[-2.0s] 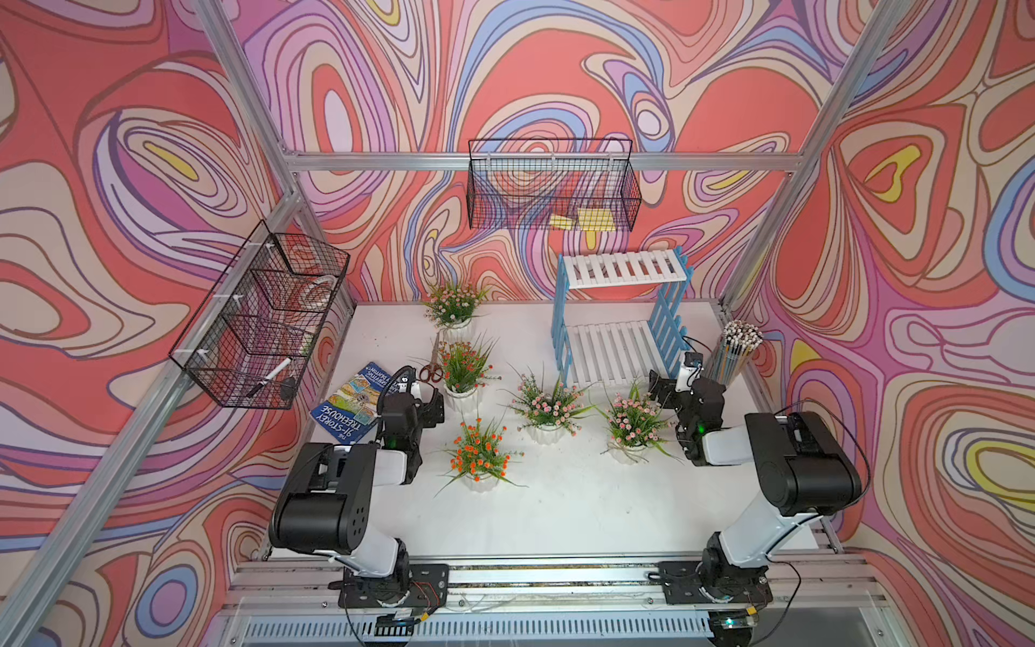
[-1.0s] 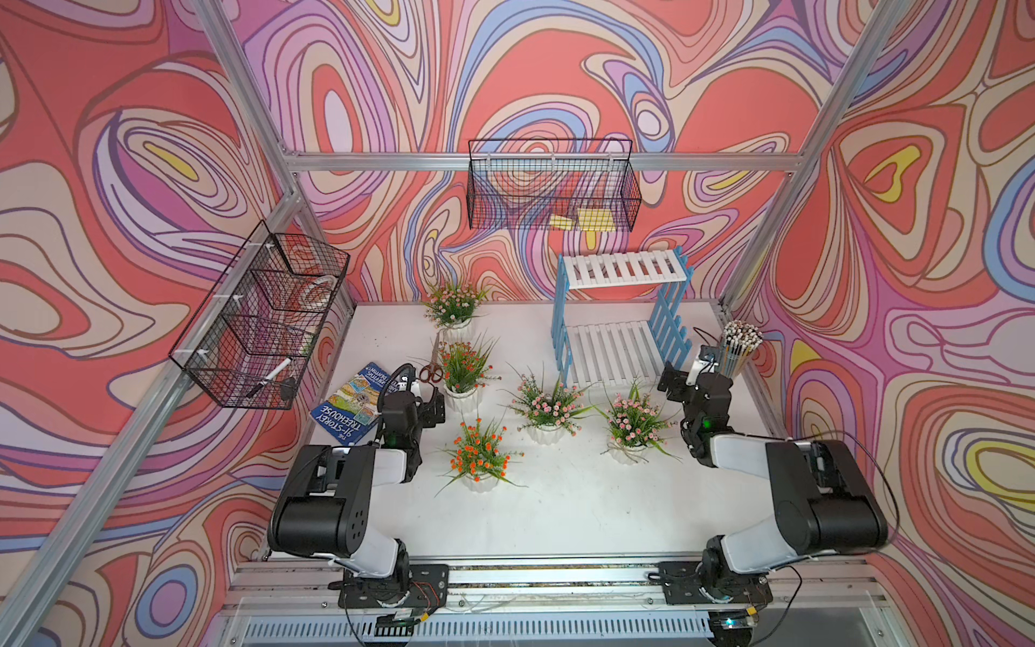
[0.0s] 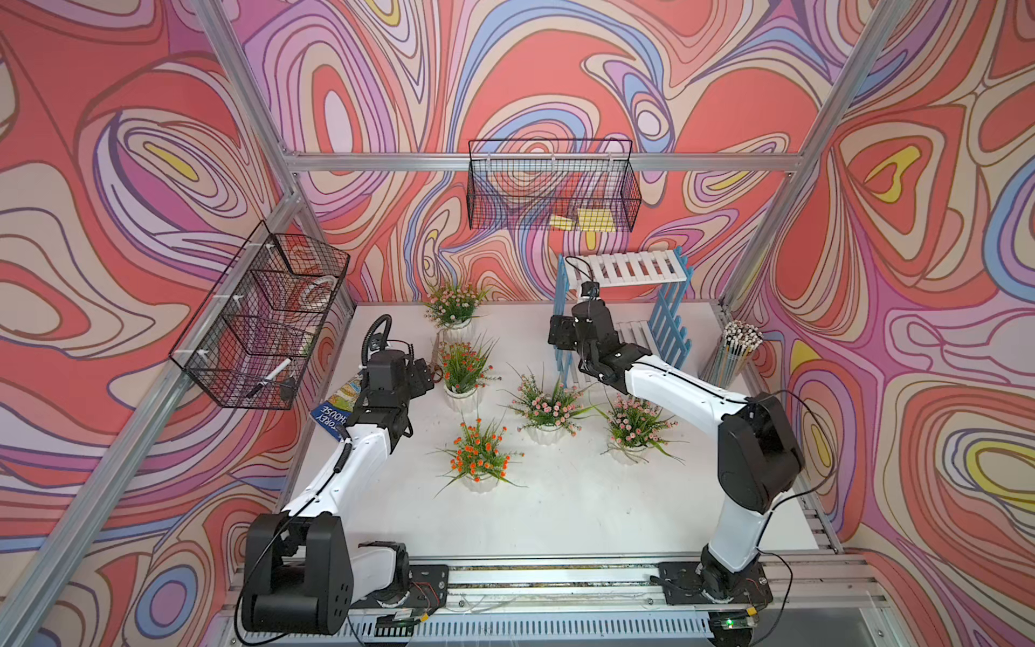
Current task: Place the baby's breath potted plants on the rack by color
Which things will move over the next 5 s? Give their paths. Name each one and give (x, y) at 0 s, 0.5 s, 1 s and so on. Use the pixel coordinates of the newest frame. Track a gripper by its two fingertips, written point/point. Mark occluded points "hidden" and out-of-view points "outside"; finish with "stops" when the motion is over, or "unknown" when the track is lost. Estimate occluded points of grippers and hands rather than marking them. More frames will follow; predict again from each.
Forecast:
blue and white slatted rack: (621, 315) (621, 315) (621, 315) (618, 314) (612, 319) (610, 328) stops
robot's left gripper: (383, 377)/(420, 364) (393, 375)/(429, 362) (397, 374)/(433, 361) (401, 372)/(437, 359) (403, 368)/(439, 356) (411, 369)/(447, 357) (415, 366)/(454, 356) (454, 351)/(495, 351) (497, 355)/(534, 352) (500, 337)/(534, 323) (504, 334)/(537, 318)
robot's right gripper: (552, 319)/(583, 321) (548, 334)/(577, 336) (560, 340)/(570, 340) (565, 341)/(569, 341) (557, 346)/(560, 346) (549, 359)/(553, 359) (535, 353)/(570, 353) (630, 329)/(667, 340) (680, 321)/(709, 342) (688, 312)/(709, 336) (670, 314)/(690, 335)

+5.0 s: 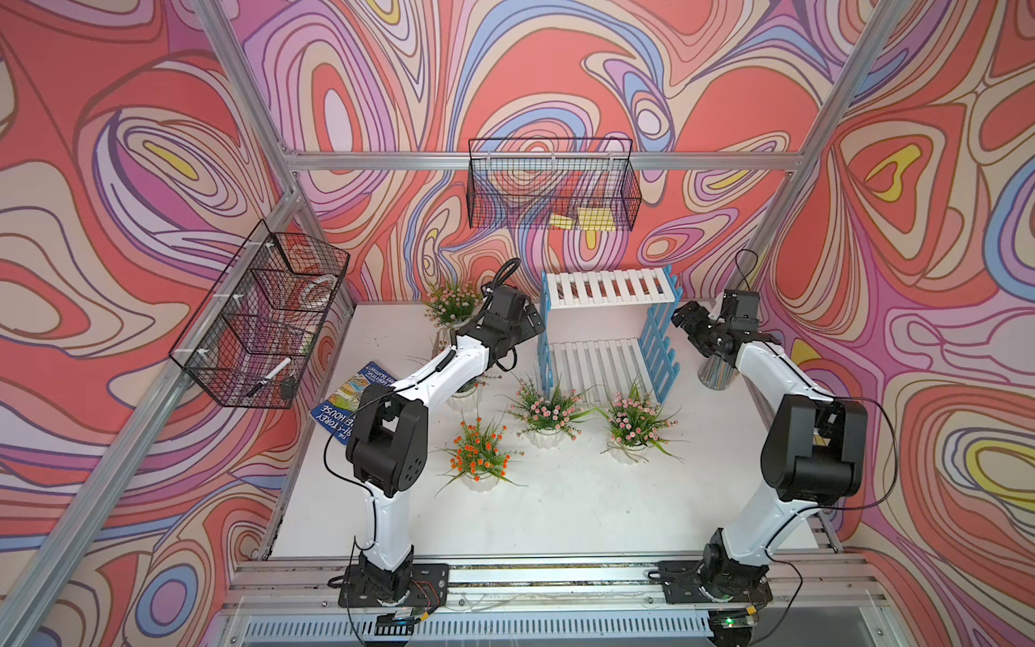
robot's left gripper: (504, 334)/(537, 318) (498, 330)/(531, 313) (492, 335)/(525, 319) (485, 329)/(521, 316) (469, 341)/(509, 333) (458, 353)/(497, 343) (462, 356)/(500, 346) (467, 358)/(503, 347) stops
robot's right gripper: (670, 314)/(690, 335) (659, 323)/(680, 343) (635, 329)/(658, 346) (632, 338)/(661, 350) (607, 353)/(640, 354) (549, 464)/(581, 447) (540, 479)/(578, 463) (529, 453)/(567, 440) (530, 432)/(567, 421) (526, 421)/(560, 411) (534, 425)/(568, 414)

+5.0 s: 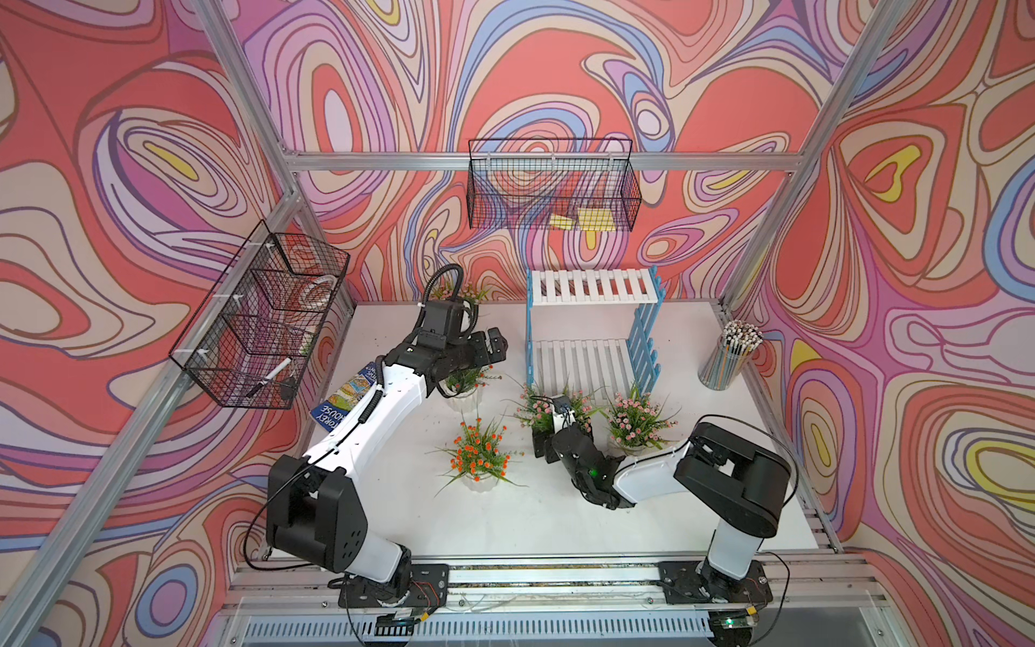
pink flower potted plant: (556, 417) (564, 406) (574, 356) (566, 349) (558, 341) stops
robot's left gripper: (470, 354)/(506, 344) (471, 355)/(506, 345) (471, 357)/(506, 347) (472, 356)/(508, 346) (473, 356)/(508, 346) (473, 362)/(508, 352) (476, 366)/(512, 361) (555, 422)/(589, 449) (596, 449)/(629, 476) (613, 426)/(647, 451) (610, 418)/(646, 439)
robot's right gripper: (533, 425)/(568, 414) (541, 410)/(578, 401) (549, 362)/(585, 360) (535, 354)/(567, 351) (531, 348)/(564, 345) (537, 343)/(573, 338) (560, 365)/(596, 358) (618, 338)/(658, 341) (660, 337)/(699, 351) (668, 339)/(705, 353) (669, 343)/(707, 356)

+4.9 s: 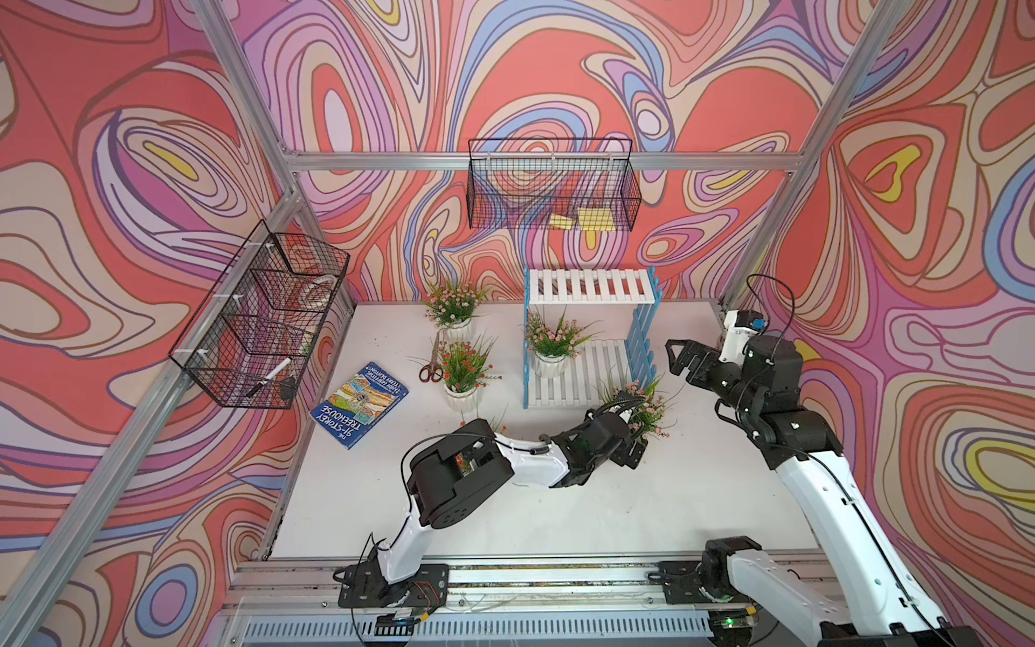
pink flower potted plant: (632, 417) (634, 414) (634, 408) (627, 411) (619, 411) (621, 379) (615, 357) (615, 346) stops
robot's left gripper: (610, 417)/(646, 439) (616, 412)/(652, 434) (621, 406)/(653, 426) (618, 406)/(647, 424) (601, 413)/(631, 432) (605, 372)/(637, 390) (594, 354)/(625, 367) (602, 341)/(632, 353) (598, 335)/(627, 345) (598, 338)/(632, 349) (592, 352)/(626, 365)
robot's right gripper: (669, 343)/(706, 356) (669, 344)/(706, 356) (667, 345)/(704, 356) (668, 347)/(705, 357) (677, 345)/(716, 356) (690, 339)/(732, 354) (688, 345)/(730, 360) (683, 351)/(724, 365) stops

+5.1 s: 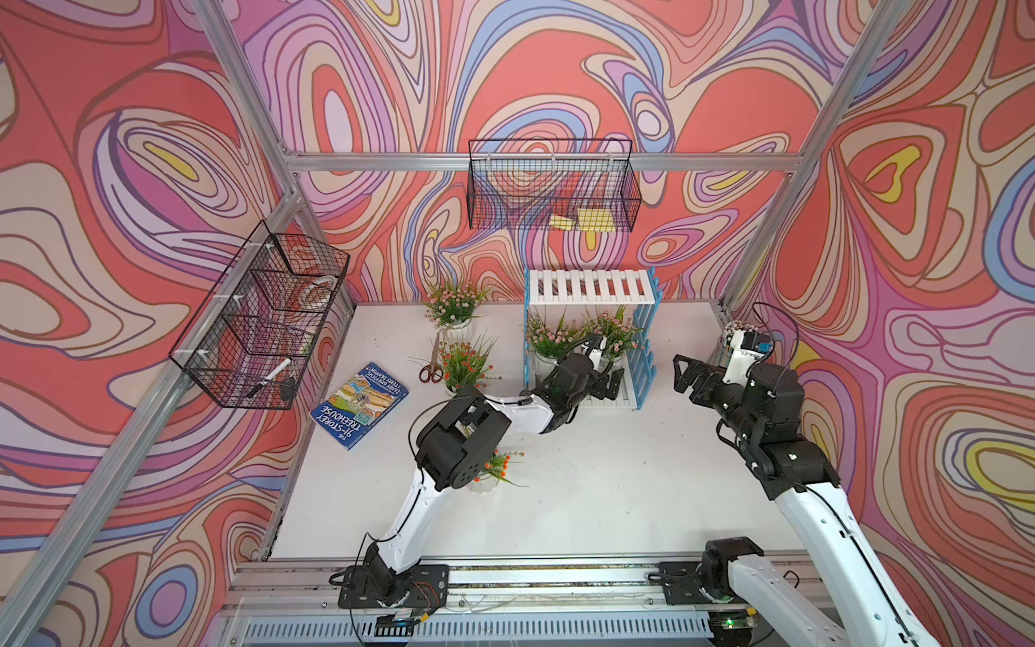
robot's left gripper: (592, 357)/(625, 371) (602, 379)/(635, 403) (463, 338)/(506, 336) (438, 329)/(476, 321) (425, 340)/(461, 332) (442, 335)/(476, 330) (442, 323)/(475, 319) (441, 314)/(474, 309) (440, 314)/(472, 308) (444, 315)/(469, 310) (443, 324)/(471, 319)
robot's right gripper: (677, 357)/(716, 369) (671, 360)/(708, 372) (626, 375)/(661, 378) (609, 380)/(644, 380) (604, 379)/(639, 377) (600, 374)/(634, 371) (598, 372)/(632, 367) (596, 376)/(629, 370) (592, 378)/(625, 371) stops

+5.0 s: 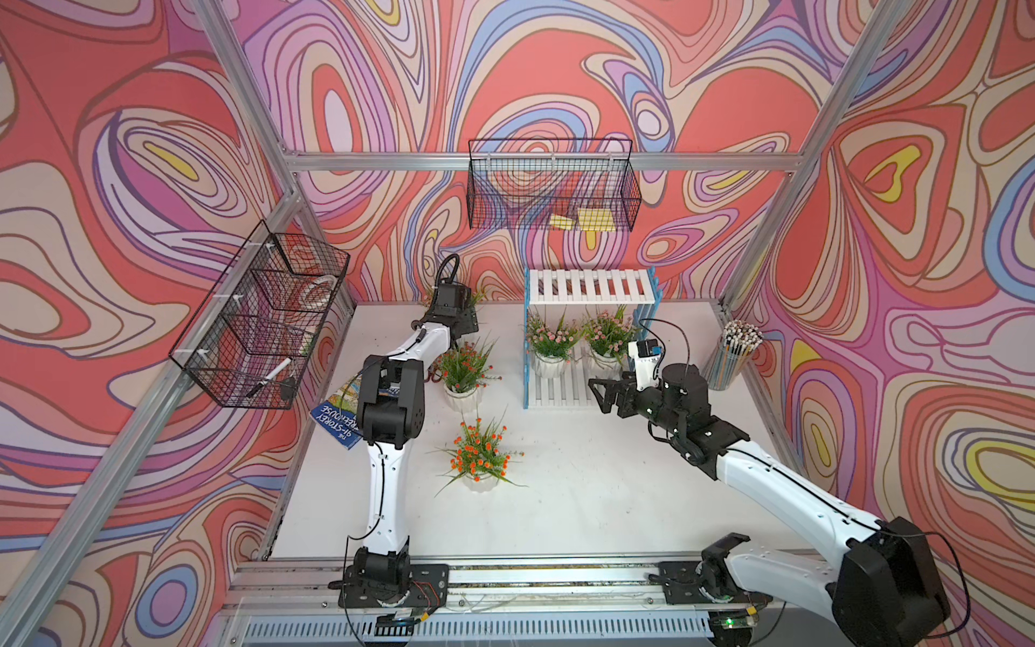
pink flower potted plant: (458, 311) (454, 324) (454, 313) (455, 304) (461, 297) (486, 311) (533, 337) (587, 355) (595, 356) stops
robot's left gripper: (443, 322)/(470, 317) (440, 339)/(469, 334) (439, 323)/(469, 320) (438, 315)/(469, 313) (440, 308)/(473, 307) (462, 316)/(496, 321) (511, 340)/(544, 354) (559, 368)/(590, 386) (569, 365)/(599, 380) stops
robot's right gripper: (589, 382)/(622, 375) (589, 384)/(621, 377) (590, 386)/(622, 380) (591, 385)/(623, 378) (597, 385)/(630, 380) (615, 369)/(653, 370) (646, 357)/(685, 367) (670, 353)/(706, 368) stops

